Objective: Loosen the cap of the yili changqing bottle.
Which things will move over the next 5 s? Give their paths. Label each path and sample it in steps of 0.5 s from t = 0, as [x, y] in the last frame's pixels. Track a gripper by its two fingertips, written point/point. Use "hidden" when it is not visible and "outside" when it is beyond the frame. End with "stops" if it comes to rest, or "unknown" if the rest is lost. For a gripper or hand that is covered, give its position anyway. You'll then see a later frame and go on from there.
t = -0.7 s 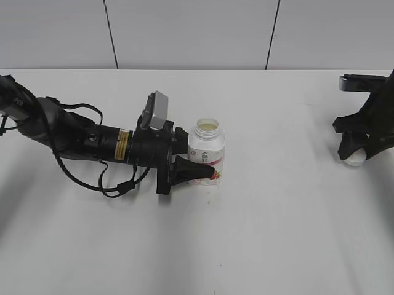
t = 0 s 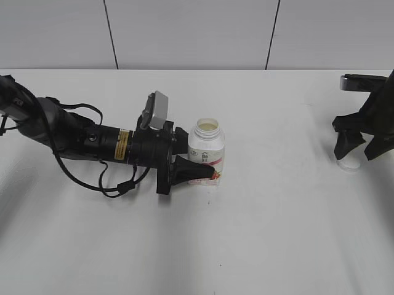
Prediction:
robot's left gripper: [214, 160]/[214, 176] [215, 158]/[214, 177] [215, 157]/[214, 182] [216, 147]/[215, 173] [219, 121]/[218, 146] [203, 64]/[208, 87] [119, 13]/[137, 41] [40, 32]/[72, 44] [51, 75]/[83, 78] [38, 89]/[72, 90] outside/[29, 39]
robot's right gripper: [339, 156]/[367, 156] [339, 157]/[367, 157] [339, 157]/[366, 158] [340, 159]/[367, 160] [342, 141]/[369, 142] [344, 123]/[372, 126] [350, 113]/[379, 117] [351, 109]/[380, 112] [360, 72]/[389, 74] outside outside

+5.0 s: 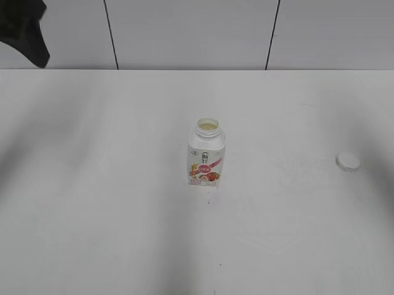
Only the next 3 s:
robot's left gripper: outside/[34, 45] outside outside stops

